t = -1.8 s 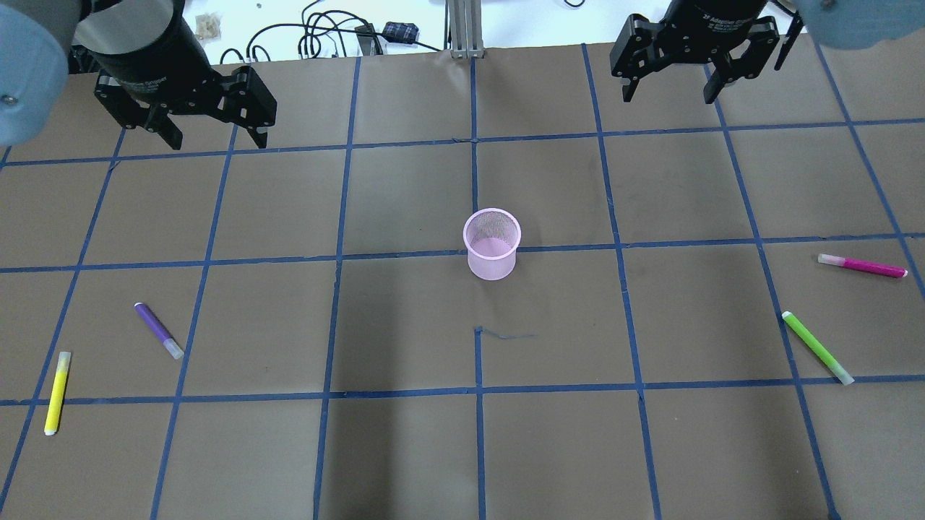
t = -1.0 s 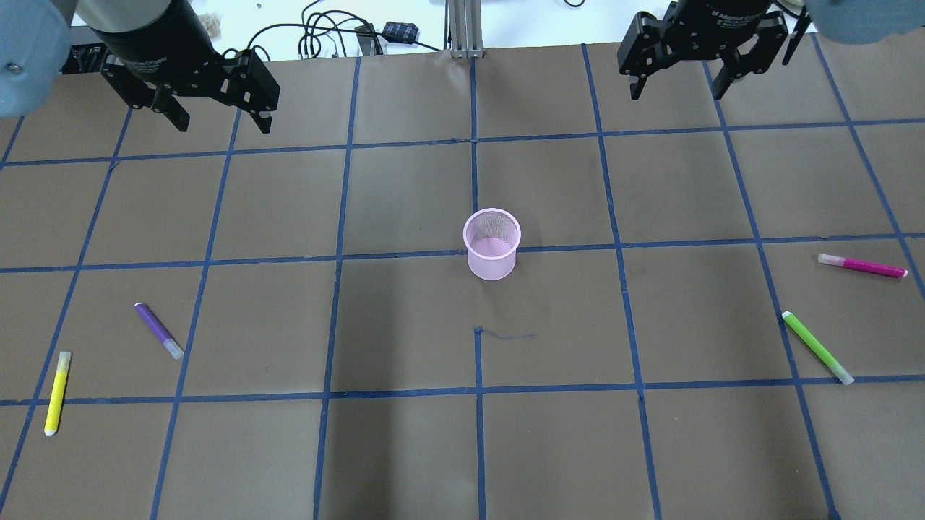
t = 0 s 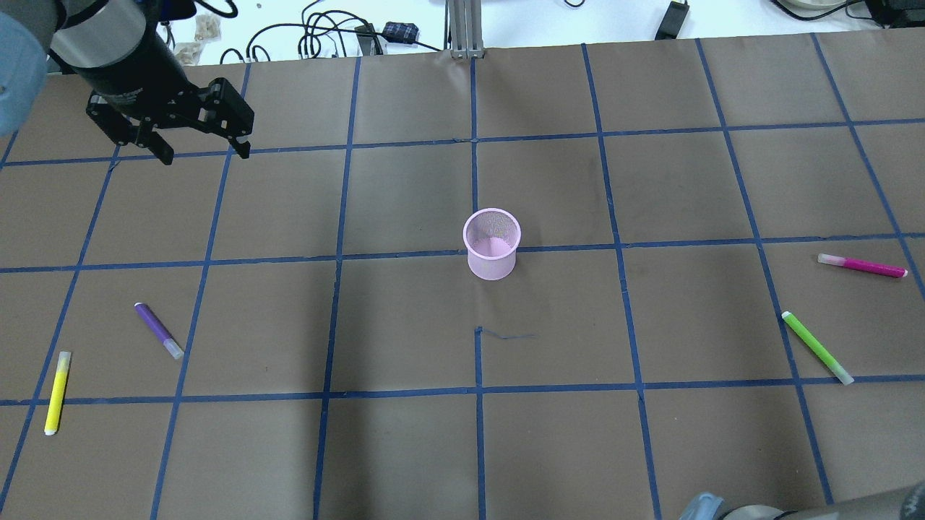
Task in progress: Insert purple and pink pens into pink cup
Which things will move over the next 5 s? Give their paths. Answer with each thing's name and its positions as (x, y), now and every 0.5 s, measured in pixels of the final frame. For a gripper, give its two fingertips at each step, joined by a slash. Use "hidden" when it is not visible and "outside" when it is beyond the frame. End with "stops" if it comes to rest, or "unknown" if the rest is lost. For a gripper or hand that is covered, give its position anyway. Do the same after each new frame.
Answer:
purple pen: (159, 331) (159, 331) (159, 331) (159, 331) (159, 331) (159, 331) (160, 331) (159, 332) (155, 326) (146, 309) (143, 280)
pink pen: (863, 266) (863, 266) (863, 266) (863, 266) (863, 266) (863, 266) (863, 271) (864, 278) (869, 262) (882, 215) (734, 178)
robot's left gripper: (169, 169)/(237, 161) (114, 247)/(175, 227) (100, 302)/(153, 274) (116, 324)/(160, 297) (126, 319)/(167, 291) (130, 321)/(165, 298) (139, 322)/(166, 304) (147, 317)/(155, 311) (139, 307)/(147, 302) (132, 285)/(140, 280) (129, 255)/(139, 251)
robot's right gripper: outside outside outside (924, 285)/(905, 237) (918, 288)/(901, 243) (913, 286)/(899, 246) (909, 282)/(897, 251) (903, 272)/(900, 263) outside (909, 193)/(907, 183) (766, 174)/(767, 165)

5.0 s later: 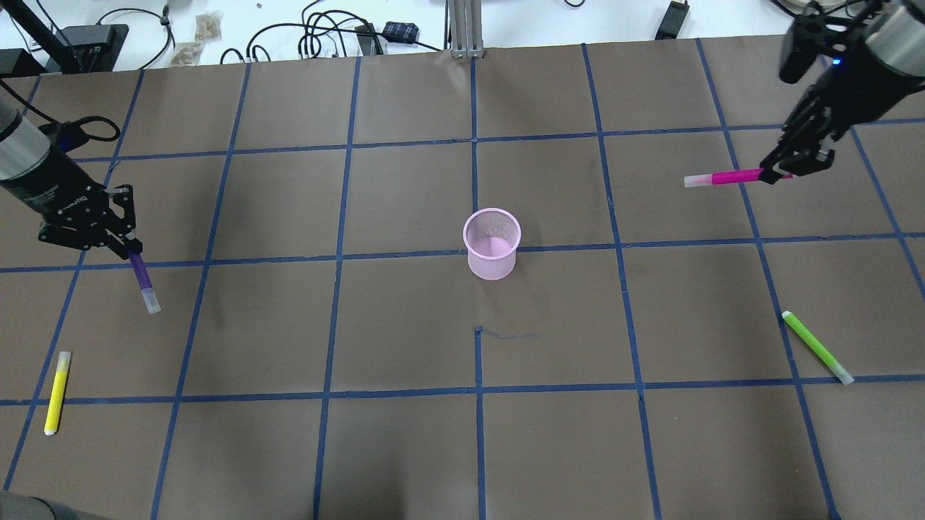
purple pen: (143, 280) (146, 266) (146, 261) (146, 257) (147, 251) (156, 239) (180, 214) (253, 176) (375, 150) (445, 178) (471, 197)
pink pen: (739, 178) (601, 189) hidden hidden hidden (496, 240) stops
robot's left gripper: (130, 256)/(139, 251) (130, 239)/(140, 235) (133, 230)/(144, 226) (132, 228)/(142, 224) (132, 222)/(142, 218) (134, 215)/(144, 210) (175, 170)/(186, 166) (274, 120)/(285, 116) (366, 119)/(376, 114) (425, 152)/(434, 146) (448, 172)/(457, 166)
robot's right gripper: (771, 174)/(772, 165) (623, 187)/(626, 178) (554, 221)/(558, 211) (532, 237)/(535, 227) (532, 234)/(535, 222) (534, 237)/(550, 192) (598, 179)/(629, 129) (700, 157)/(752, 112) (678, 139)/(754, 127) (627, 135)/(705, 135) (617, 137)/(694, 136)

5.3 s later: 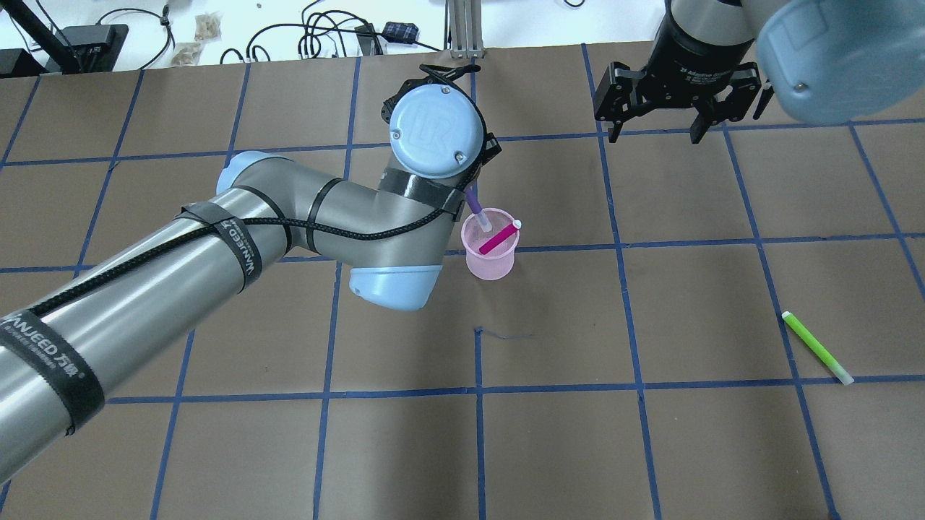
purple pen: (476, 204) (483, 222) (483, 235) stops
robot's left gripper: (453, 182)/(462, 176) (461, 194)/(470, 190) (452, 211)/(478, 197) (406, 197)/(458, 172) (315, 195)/(379, 182) (252, 190)/(322, 185) (217, 191)/(291, 186) (216, 192)/(290, 188) (206, 197)/(283, 194) (202, 202)/(280, 199) (189, 207)/(271, 205)

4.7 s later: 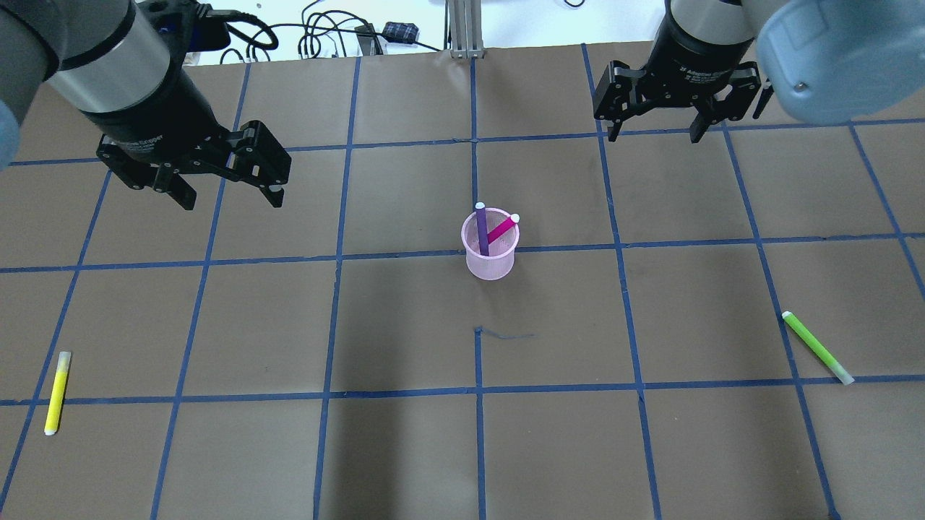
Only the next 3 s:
robot's left gripper: (198, 203)/(277, 200) (186, 211)/(269, 208) (185, 212)/(267, 210) (184, 211)/(266, 209) (184, 200)/(266, 196) (194, 165)/(272, 160) (204, 139)/(280, 135)

